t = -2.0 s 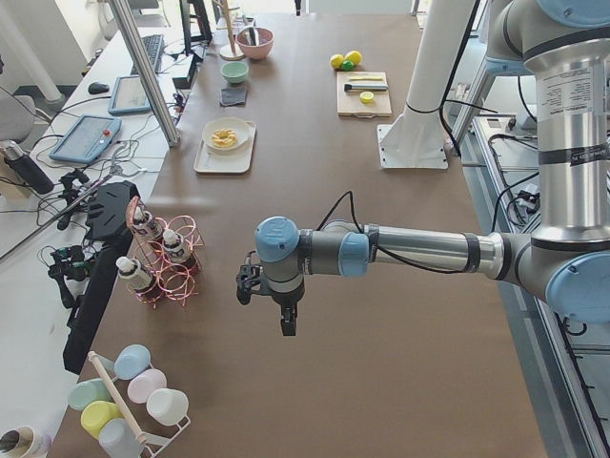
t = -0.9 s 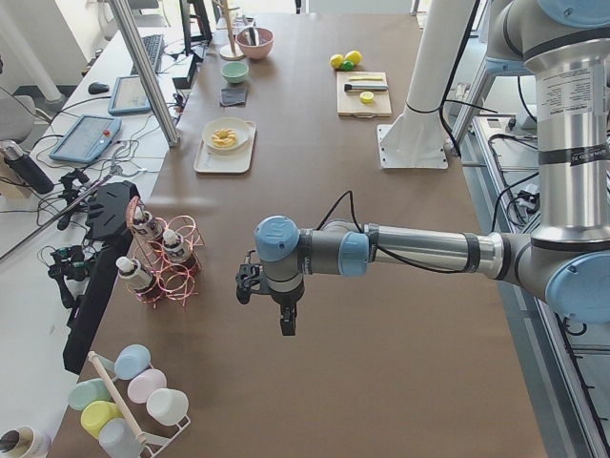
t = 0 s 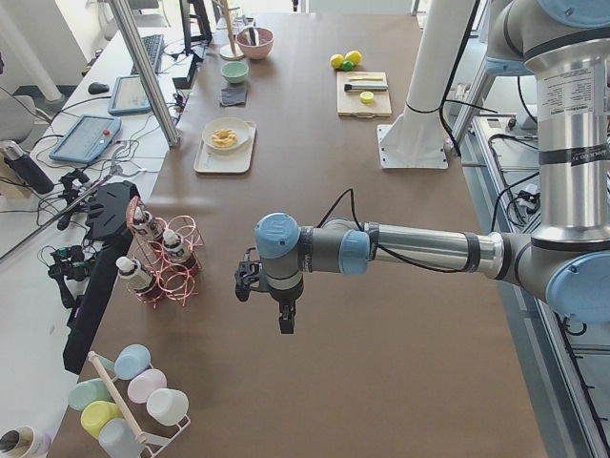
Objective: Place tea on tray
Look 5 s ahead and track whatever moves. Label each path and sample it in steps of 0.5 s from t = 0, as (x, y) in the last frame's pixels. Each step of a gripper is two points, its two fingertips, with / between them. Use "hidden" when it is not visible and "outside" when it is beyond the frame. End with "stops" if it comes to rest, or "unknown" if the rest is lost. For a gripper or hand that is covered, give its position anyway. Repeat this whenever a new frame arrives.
robot's left gripper: (290, 328)/(292, 295) (281, 319)/(286, 286) (245, 294)/(257, 262) (205, 263)/(222, 235) (174, 248)/(190, 222) (167, 239)/(179, 218) (158, 242)/(169, 222) (164, 242)/(174, 224) (164, 244)/(172, 228) (164, 244)/(171, 230) (164, 236)/(168, 228)
robot's right gripper: (292, 12)/(291, 3) (294, 15)/(290, 7) (290, 15)/(285, 7) (277, 21)/(272, 13) (268, 34)/(264, 26) stops

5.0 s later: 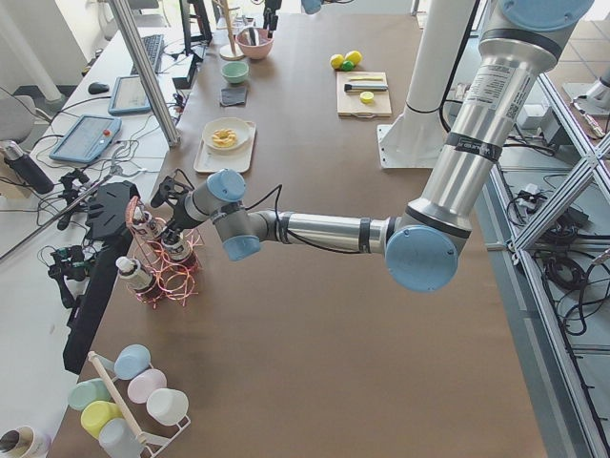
tea bottle with white cap: (179, 251) (187, 217) (196, 182) (206, 149) (243, 133) (280, 117) (291, 120) (302, 124) (302, 129) stops
robot's left gripper: (163, 236)/(168, 227) (153, 218)/(158, 209) (154, 168)/(160, 158) (189, 121)/(195, 113) (233, 92)/(239, 87) (272, 93)/(277, 89) (291, 99)/(296, 95) (297, 103)/(302, 99) (296, 107)/(300, 103) (295, 108)/(301, 103) (290, 102)/(303, 91)

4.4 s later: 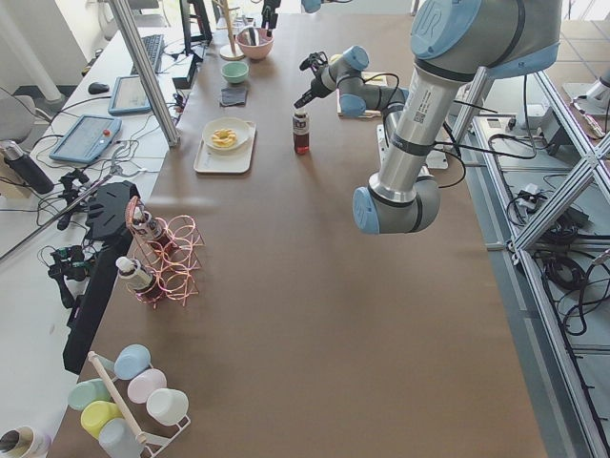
robot's left gripper: (296, 108)/(300, 103) (293, 104)/(305, 94) (271, 122)/(285, 107) (252, 192)/(266, 171) (245, 287)/(261, 260) (262, 324)/(275, 292) (266, 330)/(279, 297) stops
robot's right gripper: (266, 36)/(261, 28) (265, 36)/(260, 28) (262, 38)/(256, 30) (259, 50)/(253, 43) (269, 73)/(259, 66) (295, 97)/(282, 89) (304, 111)/(291, 100) (304, 115)/(292, 103) (303, 116)/(293, 106) (301, 116)/(293, 108) (297, 113)/(293, 108)

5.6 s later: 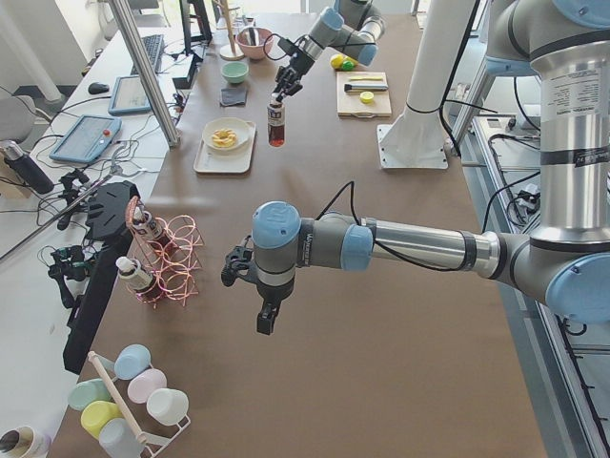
tea bottle with white cap: (276, 122) (252, 129) (233, 137) (220, 143) stops
robot's left gripper: (269, 330)/(281, 297) (277, 337)/(289, 303) (279, 339)/(290, 305) (279, 339)/(289, 305) (278, 339)/(289, 304) (278, 339)/(289, 304) (283, 340)/(293, 306) (294, 338)/(302, 302) (282, 327)/(291, 292) (275, 321)/(284, 286) (274, 319)/(283, 285)
robot's right gripper: (274, 102)/(270, 98) (236, 105)/(233, 100) (215, 117)/(213, 112) (211, 125)/(210, 119) (212, 125)/(210, 120) (212, 126)/(210, 118) (208, 116)/(204, 103) (216, 82)/(217, 70) (250, 43)/(248, 30) (285, 16)/(280, 6) (301, 7)/outside

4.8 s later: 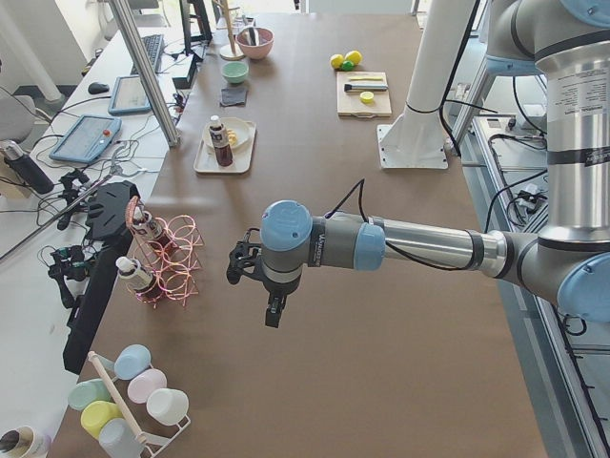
robot's right gripper: (296, 10)/outside (304, 5)/outside stops

